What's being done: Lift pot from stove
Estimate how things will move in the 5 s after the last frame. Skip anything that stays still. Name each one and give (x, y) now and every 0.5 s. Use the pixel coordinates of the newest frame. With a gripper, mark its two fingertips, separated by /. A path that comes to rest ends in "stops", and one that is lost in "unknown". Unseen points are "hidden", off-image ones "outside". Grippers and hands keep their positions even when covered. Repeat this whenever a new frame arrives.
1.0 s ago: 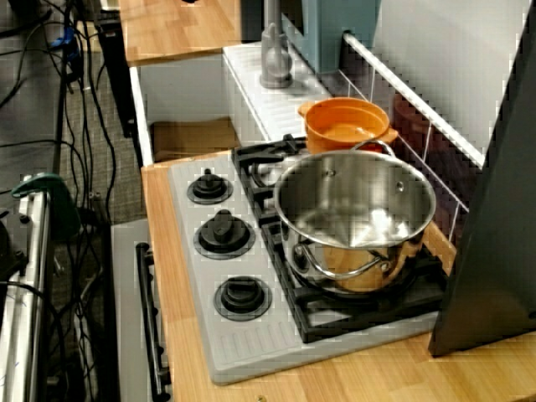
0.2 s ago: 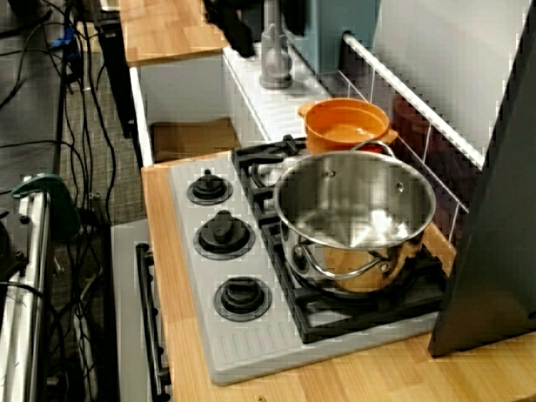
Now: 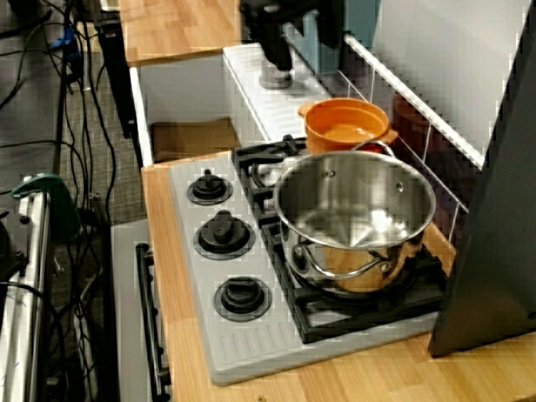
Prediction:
orange pot: (347, 130) (347, 130) (347, 130) (347, 130) (347, 130) (347, 130) (347, 130) (347, 130) (341, 129) (328, 123) (318, 103)
black gripper: (285, 69)/(332, 47) (305, 78)/(348, 58) (308, 91)/(349, 71) (313, 115)/(352, 97) (299, 121)/(340, 106) (290, 137)/(330, 120) (291, 141)/(330, 122) (282, 149)/(322, 131) (285, 149)/(317, 133) (292, 138)/(306, 126) (281, 116)/(295, 104)

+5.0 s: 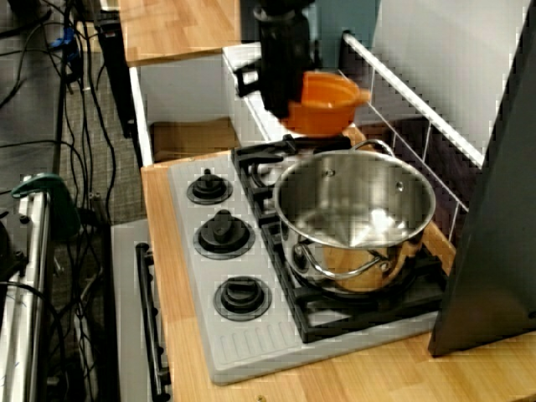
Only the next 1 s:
orange pot: (318, 103) (303, 64) (288, 21)
black gripper: (281, 116)/(295, 104) (265, 77)/(280, 64) (244, 33)/(261, 21)

